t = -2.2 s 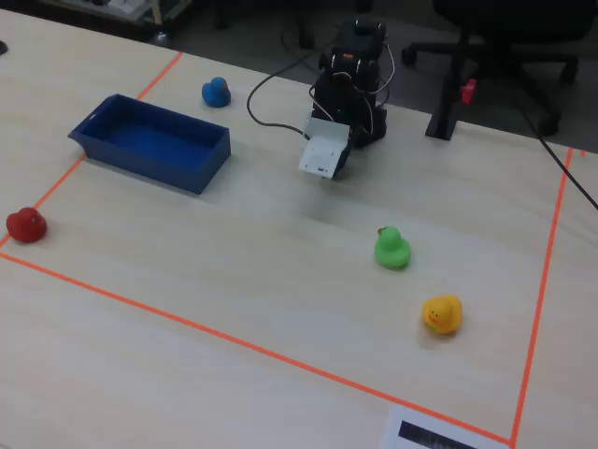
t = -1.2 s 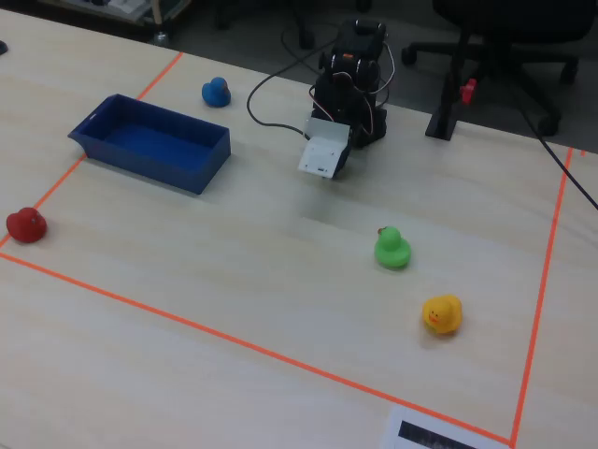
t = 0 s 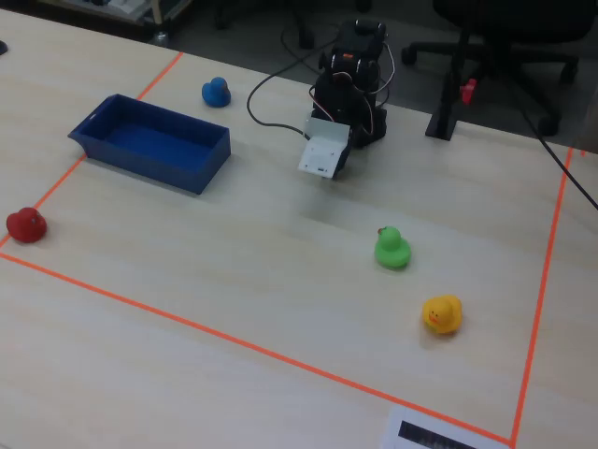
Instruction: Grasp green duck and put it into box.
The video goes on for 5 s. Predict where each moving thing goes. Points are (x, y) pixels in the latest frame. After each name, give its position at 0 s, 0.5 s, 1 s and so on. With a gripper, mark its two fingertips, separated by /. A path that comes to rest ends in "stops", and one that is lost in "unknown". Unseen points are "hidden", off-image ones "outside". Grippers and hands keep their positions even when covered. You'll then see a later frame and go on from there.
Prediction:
green rubber duck: (392, 248) (392, 248) (392, 248) (392, 248) (392, 248) (392, 248) (392, 248) (393, 248) (393, 248) (390, 247) (370, 244)
gripper: (326, 178)/(326, 178) (326, 178)/(326, 178) (326, 178)/(326, 178) (326, 178)/(326, 178) (339, 181)/(339, 181) (348, 213)/(387, 213) (375, 237)/(418, 237) (382, 252)/(423, 252) (367, 253)/(407, 257) (368, 256)/(395, 258) (368, 256)/(375, 257)

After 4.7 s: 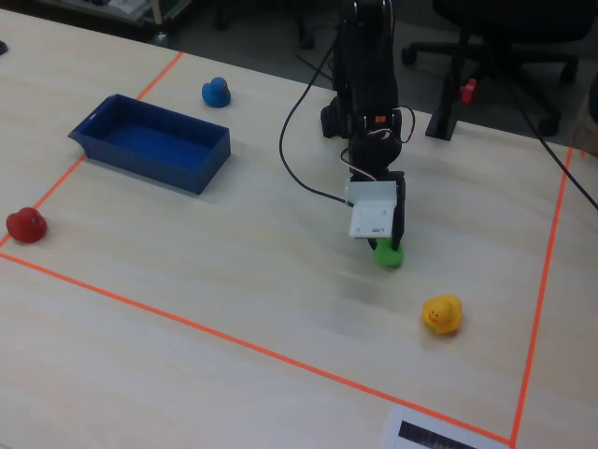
green rubber duck: (388, 247) (358, 242) (267, 172) (180, 123) (135, 109) (136, 123) (138, 137) (138, 145) stops
gripper: (368, 256)/(378, 257) (352, 250)/(359, 251) (260, 178)/(264, 181) (168, 105)/(167, 108) (131, 107)/(127, 109) (129, 125)/(126, 127) (130, 131)/(126, 135) (128, 126)/(123, 131) (153, 119)/(153, 119) (263, 161)/(263, 161) (296, 172)/(296, 172)

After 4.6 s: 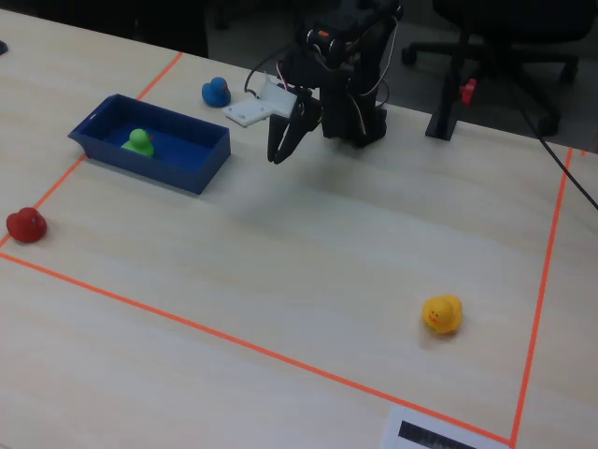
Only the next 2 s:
gripper: (273, 165)/(273, 165) (303, 172)/(303, 172) (315, 177)/(315, 177) (322, 178)/(322, 178) (322, 178)/(322, 178)

